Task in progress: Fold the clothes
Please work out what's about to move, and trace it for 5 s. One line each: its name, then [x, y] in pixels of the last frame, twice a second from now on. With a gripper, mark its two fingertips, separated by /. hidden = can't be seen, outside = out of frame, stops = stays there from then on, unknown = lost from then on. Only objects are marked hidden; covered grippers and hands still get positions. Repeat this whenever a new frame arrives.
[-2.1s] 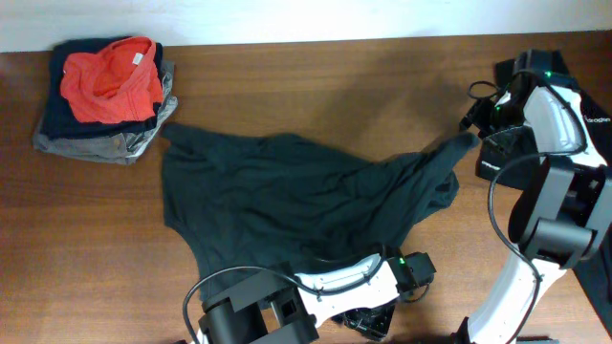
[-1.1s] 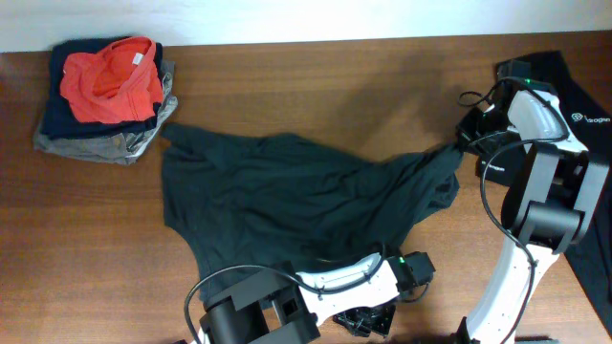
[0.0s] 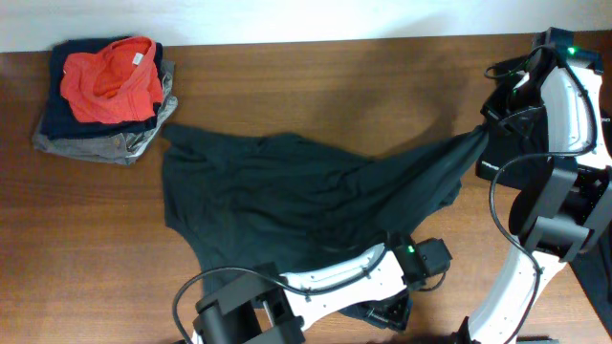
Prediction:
dark green t-shirt: [296, 208] [296, 208] [296, 207] [296, 199] stops
robot's left gripper: [348, 304]/[387, 321] [342, 313]/[380, 326] [355, 309]/[355, 309] [368, 243]/[368, 243] [323, 209]/[364, 223] [348, 235]/[383, 244] [362, 227]/[391, 232] [357, 232]/[382, 237] [361, 222]/[384, 228] [360, 219]/[385, 225] [359, 224]/[378, 229]

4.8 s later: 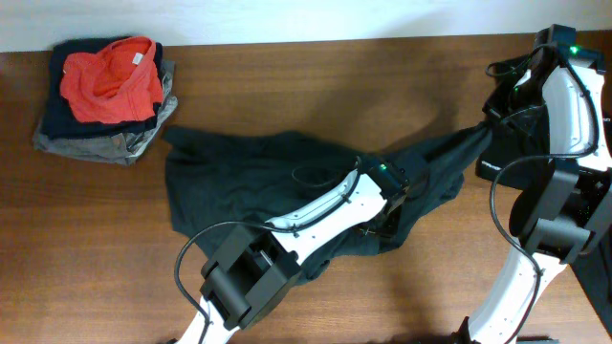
dark green t-shirt: [296, 196] [296, 196] [296, 196] [296, 196] [297, 195] [303, 191] [340, 166] [370, 161] [362, 189] [363, 146] [349, 33]
robot's left gripper: [358, 224]/[380, 229] [364, 215]/[381, 220] [360, 215]/[383, 222] [364, 221]/[387, 230] [374, 229]/[374, 229] [355, 187]/[355, 187] [293, 114]/[293, 114] [161, 130]/[161, 130] [106, 140]/[106, 140] outside outside
robot's right gripper: [490, 125]/[490, 125] [490, 125]/[490, 125] [490, 125]/[490, 125] [490, 125]/[490, 125] [490, 125]/[490, 125] [499, 114]/[499, 114] [558, 91]/[559, 91] [590, 99]/[590, 100] outside [575, 8]/[575, 8] outside

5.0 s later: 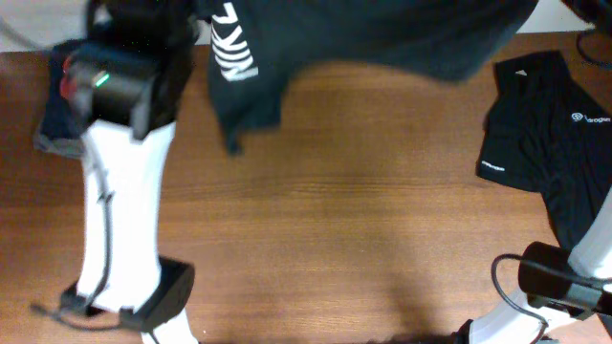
dark green t-shirt: [349, 33] [344, 94] [375, 129] [375, 129] [375, 129] [373, 130] [370, 133] [367, 136] stops
robot's left gripper: outside [195, 90]/[195, 90] [219, 141]/[251, 139] [287, 173]/[291, 173] [286, 188]/[286, 188] [282, 205]/[282, 205] [262, 226]/[262, 226] [212, 239]/[212, 239] [213, 191]/[223, 188] [260, 201]/[260, 201] [261, 214]/[261, 214]
robot's right gripper: outside [509, 84]/[509, 84] [485, 109]/[528, 127] [497, 112]/[528, 124] [499, 113]/[523, 123] [497, 113]/[521, 123] [497, 114]/[520, 124] [497, 114]/[521, 124] [492, 107]/[516, 118] stops

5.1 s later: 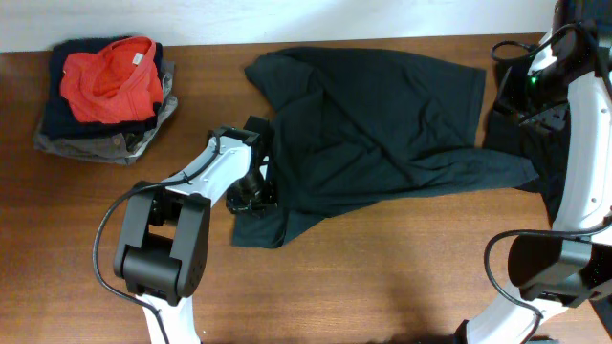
dark green t-shirt: [365, 137] [359, 139] [341, 149] [323, 167] [320, 170] [319, 170] [319, 170] [319, 170] [319, 170] [316, 169] [306, 164]
robot's left gripper: [260, 214]/[260, 214] [246, 219]/[246, 219] [205, 232]/[205, 232] [169, 263]/[169, 263] [140, 237]/[141, 236] [197, 159]/[234, 159] [214, 121]/[248, 127] [225, 113]/[249, 119] [228, 117]/[251, 124] [237, 123]/[238, 123] [196, 101]/[197, 101]
robot's right gripper: [492, 110]/[515, 120] [492, 110]/[515, 120] [491, 110]/[515, 120] [492, 105]/[516, 115] [486, 103]/[509, 113] [436, 110]/[473, 121] [413, 117]/[450, 125] [413, 116]/[450, 124] [412, 115]/[450, 123] [413, 114]/[448, 121] [409, 122]/[437, 127]

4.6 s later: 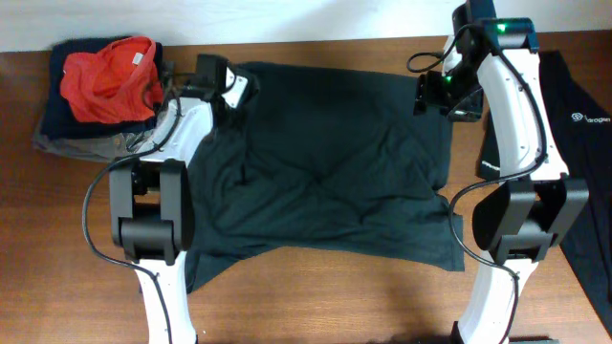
dark green t-shirt: [316, 169] [302, 163] [295, 159] [295, 159] [298, 160] [298, 159] [312, 156] [322, 155] stops
robot's left gripper: [229, 119]/[229, 119] [193, 103]/[194, 103] [194, 103]/[195, 103] [194, 104]/[195, 104] [193, 105]/[195, 105] [187, 101]/[189, 101] [141, 104]/[159, 105] [146, 104]/[167, 106] [179, 121]/[224, 126] [185, 159]/[229, 161] [170, 160]/[222, 157]
robot's right gripper: [414, 112]/[446, 118] [405, 123]/[429, 128] [385, 102]/[385, 102] [383, 116]/[383, 116] [412, 116]/[412, 116] [427, 116]/[427, 116] [454, 118]/[454, 118] [463, 116]/[489, 123] [467, 55]/[511, 75] [429, 54]/[479, 68] [442, 147]/[501, 157]

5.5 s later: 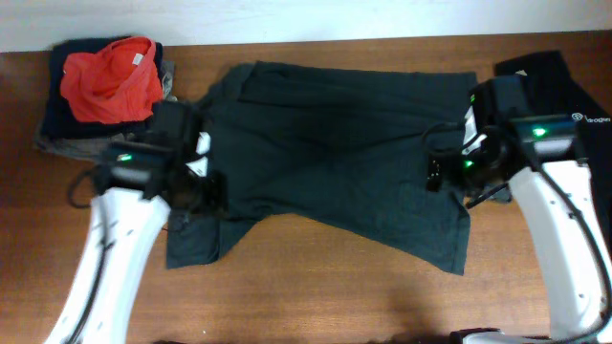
dark green t-shirt: [323, 155] [323, 155] [323, 155] [323, 155] [323, 156] [322, 161] [320, 168] [322, 177] [327, 178] stops
robot's left gripper: [189, 204]/[221, 202] [202, 210]/[202, 210] [199, 216]/[199, 216] [192, 216]/[192, 216] [194, 220]/[194, 220] [187, 243]/[187, 243] [188, 267]/[188, 267] [189, 282]/[189, 282] [187, 278]/[187, 278] [202, 233]/[202, 233] [219, 240]/[219, 240]
robot's right gripper: [430, 181]/[474, 189] [457, 200]/[457, 200] [452, 210]/[452, 210] [446, 213]/[446, 213] [442, 224]/[442, 224] [439, 214]/[439, 214] [447, 205]/[447, 205] [463, 208]/[463, 208] [493, 215]/[493, 215] [471, 195]/[471, 195] [452, 217]/[452, 217]

